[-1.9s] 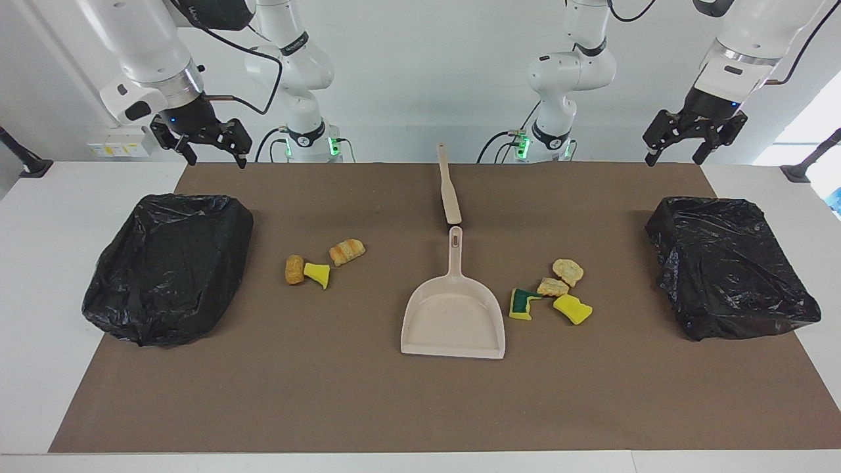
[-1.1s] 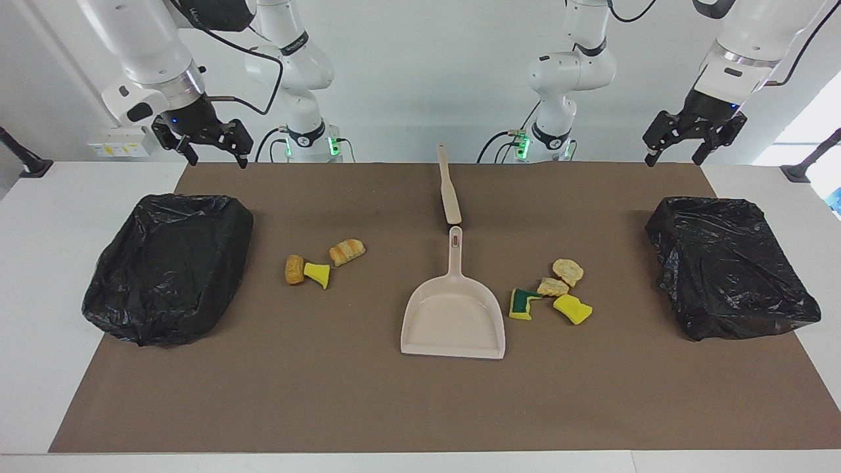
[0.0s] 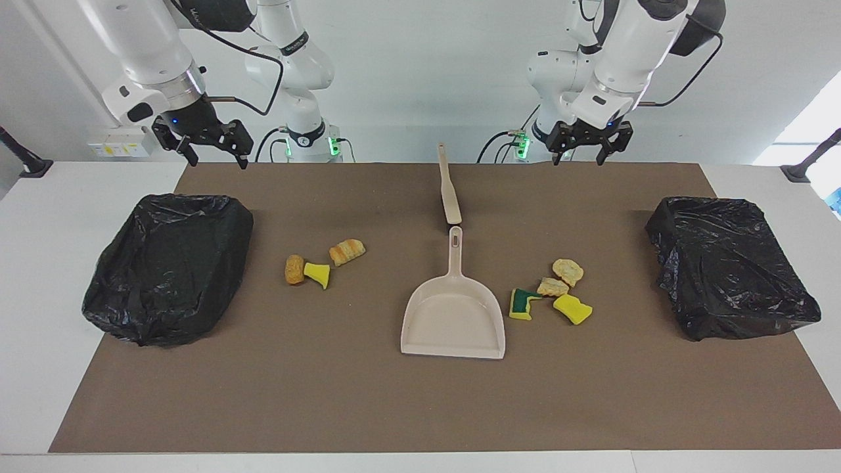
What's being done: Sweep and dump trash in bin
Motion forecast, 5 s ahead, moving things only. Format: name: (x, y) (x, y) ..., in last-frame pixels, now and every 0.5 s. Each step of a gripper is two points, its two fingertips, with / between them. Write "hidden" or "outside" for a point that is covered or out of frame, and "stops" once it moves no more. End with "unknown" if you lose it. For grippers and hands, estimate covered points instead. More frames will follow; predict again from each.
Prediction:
beige hand brush: (449, 192) (449, 192) (449, 192) (449, 192) (451, 192) (460, 189) (488, 188) (531, 193) (573, 208) (609, 235) (632, 257)
robot's left gripper: (558, 163)/(599, 163) (486, 163)/(523, 164) (442, 173)/(474, 174) (432, 180)/(463, 181) (433, 179)/(459, 180) (453, 172)/(461, 172) (480, 167)/(489, 167) (539, 170)/(548, 171) (591, 199)/(600, 199) (610, 226)/(620, 226) (616, 229)/(626, 229)
robot's right gripper: (197, 163)/(243, 166) (209, 169)/(256, 171) (241, 186)/(287, 184) (287, 208)/(331, 206) (320, 228)/(362, 226) (323, 231)/(365, 229) (345, 234)/(386, 231) (398, 235)/(438, 233) (430, 250)/(467, 250) (437, 257)/(469, 257) (444, 256)/(466, 255)

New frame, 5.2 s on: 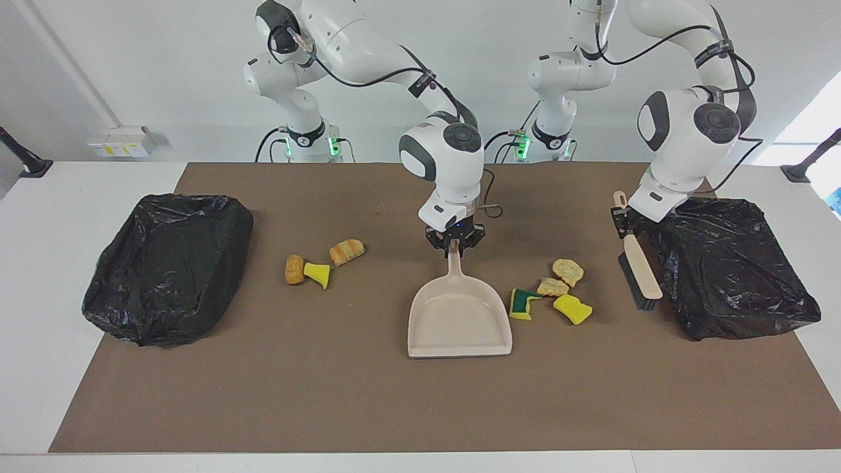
beige dustpan: (459, 310) (461, 307) (424, 295) (424, 284) (430, 283) (438, 284) (441, 282) (420, 277) (413, 276) (418, 277) (427, 278)
beige hand brush: (637, 261) (636, 271) (614, 269) (599, 268) (526, 257) (493, 249) (488, 248) (537, 281) (546, 296) (524, 295) (493, 280)
green and yellow sponge piece: (523, 304) (523, 304) (523, 304) (523, 304) (496, 314) (491, 319) (497, 319) (497, 319) (497, 319) (488, 319) (465, 312)
yellow sponge piece with green backing: (573, 309) (573, 309) (573, 309) (573, 309) (531, 316) (526, 315) (526, 315) (526, 315) (524, 315) (507, 311) (478, 294)
rounded bread piece: (568, 271) (568, 271) (568, 271) (568, 271) (505, 268) (470, 260) (456, 261) (435, 253) (428, 251) (435, 252) (444, 253)
torn bread chunk: (552, 286) (552, 286) (552, 286) (552, 286) (507, 292) (478, 292) (455, 302) (435, 299) stops
robot's left gripper: (623, 236)/(633, 236) (620, 247)/(630, 247) (600, 247)/(610, 246) (566, 246)/(575, 245) (513, 234)/(522, 234) (482, 225)/(491, 226) (483, 219)/(492, 220) (548, 255)/(558, 256) (545, 270)/(555, 272) (526, 271)/(536, 273) (493, 260)/(502, 262)
robot's right gripper: (447, 256)/(460, 256) (425, 249)/(437, 246) (375, 251)/(384, 243) (359, 266)/(363, 255) (376, 274)/(378, 263) (383, 277)/(385, 266) (387, 277)/(388, 267) (363, 276)/(364, 265) (357, 272)/(358, 261) (360, 271)/(361, 260) (373, 273)/(374, 262)

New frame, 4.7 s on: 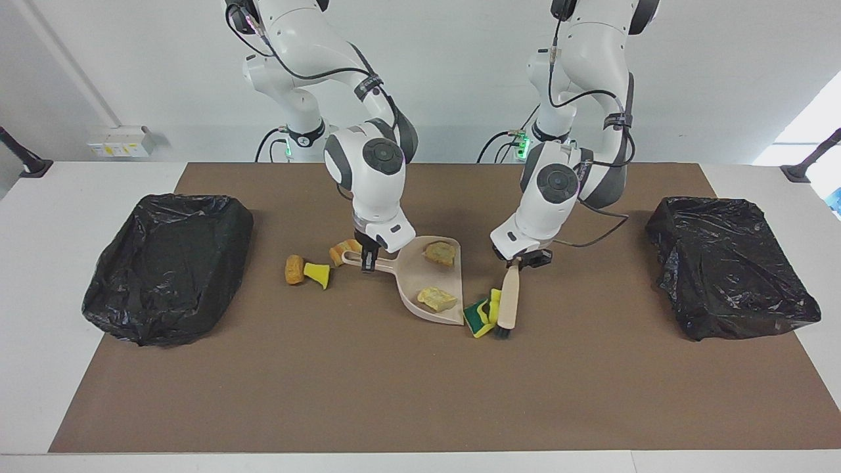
beige dustpan: (423, 277) (431, 279) (432, 280) (429, 280) (401, 265) (344, 245) (284, 233) (215, 221) (166, 216) (147, 212) (121, 201)
beige hand brush: (509, 292) (480, 269) (488, 253) (510, 231) (502, 219) (480, 220) (475, 224) stops
green and yellow sponge piece: (480, 318) (452, 307) (454, 307) (453, 310) (425, 298) (362, 280) (295, 268) (223, 254) (170, 248) (152, 243) (128, 238)
yellow sponge piece with green backing: (494, 307) (463, 283) (456, 281) (450, 280) (422, 265) (366, 245) (304, 232) (236, 220) (186, 216) (168, 212) (158, 208)
rounded bread piece: (440, 252) (448, 254) (448, 255) (445, 255) (420, 238) (369, 216) (313, 203) (246, 193) (199, 191) (182, 188) (163, 181)
torn bread chunk: (436, 298) (425, 294) (423, 295) (419, 295) (389, 280) (328, 259) (264, 245) (194, 232) (145, 224) (130, 218) (127, 216)
robot's left gripper: (510, 267)/(520, 269) (482, 246)/(491, 249) (488, 222)/(497, 225) (516, 188)/(526, 188) (491, 189)/(500, 189) (467, 198)/(476, 198) (465, 202)/(474, 202) (464, 205)/(473, 205) (463, 206)/(472, 206) (463, 209)/(472, 209) (457, 213)/(489, 211)
robot's right gripper: (367, 272)/(368, 261) (375, 274)/(376, 264) (374, 281)/(375, 271) (366, 282)/(367, 272) (330, 261)/(332, 250) (269, 238)/(274, 226) (193, 223)/(199, 211) (128, 209)/(135, 198) (74, 197)/(83, 186) (51, 179)/(60, 168) (26, 160)/(37, 150)

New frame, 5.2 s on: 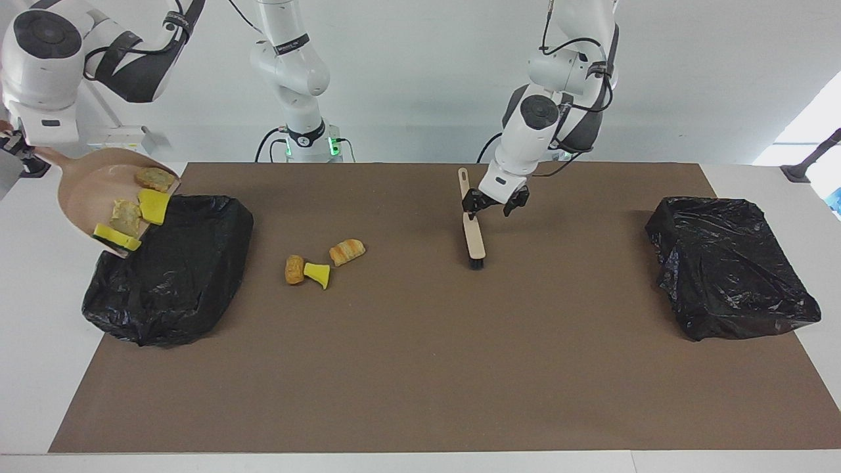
beige dustpan: (109, 196) (120, 201) (109, 198) (122, 198) (140, 205) (216, 246) (252, 261) (339, 289) (388, 306) (420, 317) (431, 325)
green and yellow sponge piece: (117, 236) (130, 246) (151, 268) stops
yellow sponge piece with green backing: (154, 206) (184, 235) (179, 234) (179, 234) (179, 234) hidden (179, 234) stops
rounded bread piece: (155, 179) (196, 213) (208, 227) (208, 227) (208, 227) hidden (208, 227) stops
torn bread chunk: (126, 217) (182, 253) (201, 257) (201, 258) (201, 258) hidden hidden (201, 258) stops
robot's left gripper: (469, 218)/(501, 215) (517, 214)/(550, 210) (564, 220)/(597, 216) (604, 217)/(639, 215) (634, 184)/(673, 183) (647, 159)/(689, 157) (645, 161)/(688, 159) stops
robot's right gripper: (24, 154)/(35, 144) (37, 154)/(48, 144) (22, 146)/(35, 136) (37, 152)/(49, 142) (90, 175)/(102, 166) (172, 188)/(187, 183) (261, 200)/(276, 198) (343, 223)/(356, 223) (394, 248)/(407, 249) (427, 263)/(440, 264) (424, 263)/(450, 264)

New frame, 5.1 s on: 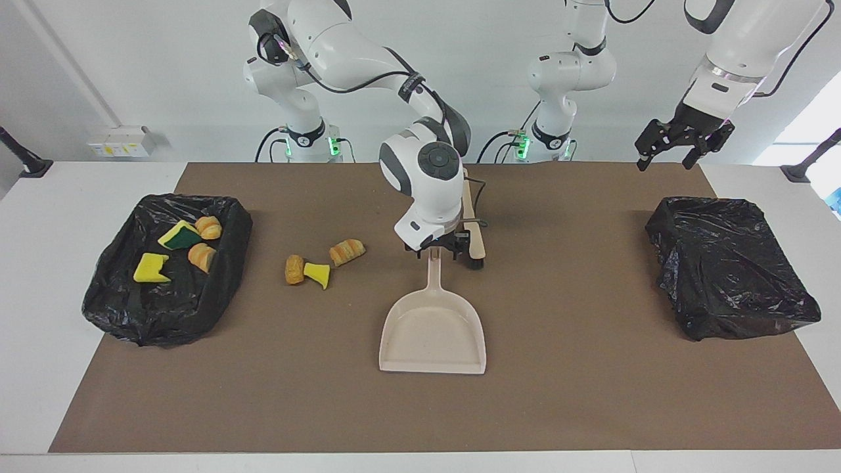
beige hand brush: (472, 226) (472, 226) (472, 226) (472, 226) (472, 226) (472, 226) (458, 223) (426, 214) (385, 217) (338, 230) (284, 244)
robot's left gripper: (644, 167)/(686, 165) (644, 179)/(686, 177) (621, 206)/(664, 204) (559, 234)/(598, 230) (542, 244)/(580, 239) (539, 247)/(577, 243) (539, 247)/(577, 243) (532, 247)/(571, 243) (510, 254)/(549, 251) (451, 270)/(488, 269) (427, 271)/(464, 273)
robot's right gripper: (422, 258)/(452, 259) (411, 208)/(449, 209) (421, 181)/(455, 180) (441, 173)/(471, 171) (451, 186)/(478, 184) (461, 197)/(481, 196) (462, 200)/(471, 200) (431, 186)/(440, 187) (389, 180)/(399, 181) (339, 195)/(349, 195) (274, 208)/(284, 206)

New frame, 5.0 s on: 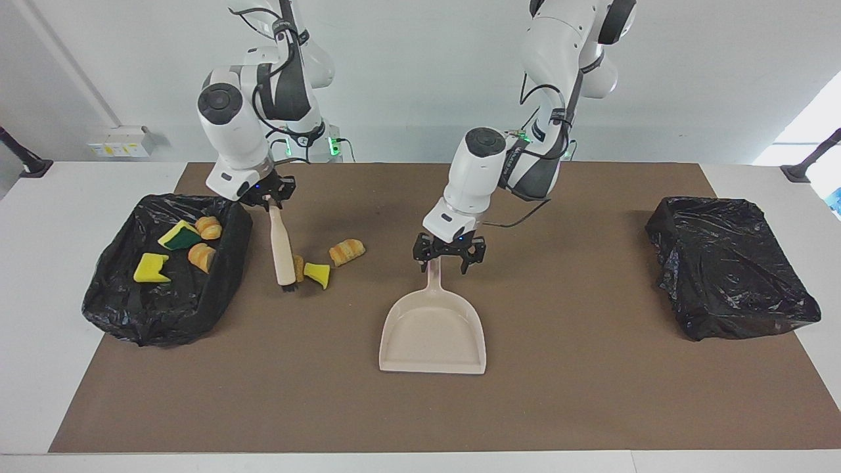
beige dustpan: (432, 326) (432, 326) (432, 325) (455, 312) (486, 296) (477, 269) (467, 262) stops
beige hand brush: (281, 244) (263, 250) (275, 252) (300, 250) (323, 247) (339, 243) (347, 242) (366, 242) (406, 239) (431, 227) (417, 215)
small brown bread roll: (294, 269) (294, 269) (294, 269) (317, 267) (339, 264) (352, 262) (359, 263) (377, 264) (420, 264) (454, 257) (451, 252)
small yellow sponge wedge: (317, 275) (317, 275) (317, 275) (339, 273) (360, 272) (372, 272) (378, 273) (394, 278) (427, 284) (458, 285) (457, 284)
striped croissant piece: (347, 251) (347, 251) (347, 251) (351, 249) (357, 246) (369, 239) (371, 239) (384, 239) (412, 245) (416, 254) (413, 256)
robot's left gripper: (426, 271)/(462, 272) (417, 268)/(450, 271) (436, 268)/(447, 270) (478, 254)/(490, 259) (533, 254)/(542, 263) (529, 240)/(534, 250) (516, 236)/(521, 246) stops
robot's right gripper: (272, 208)/(282, 206) (250, 215)/(260, 213) (265, 219)/(275, 217) (294, 217)/(303, 216) (322, 212)/(332, 212) (343, 206)/(352, 207) (355, 207)/(364, 209) (377, 207)/(385, 209) (412, 207)/(421, 208) (433, 192)/(442, 191) (400, 178)/(409, 176)

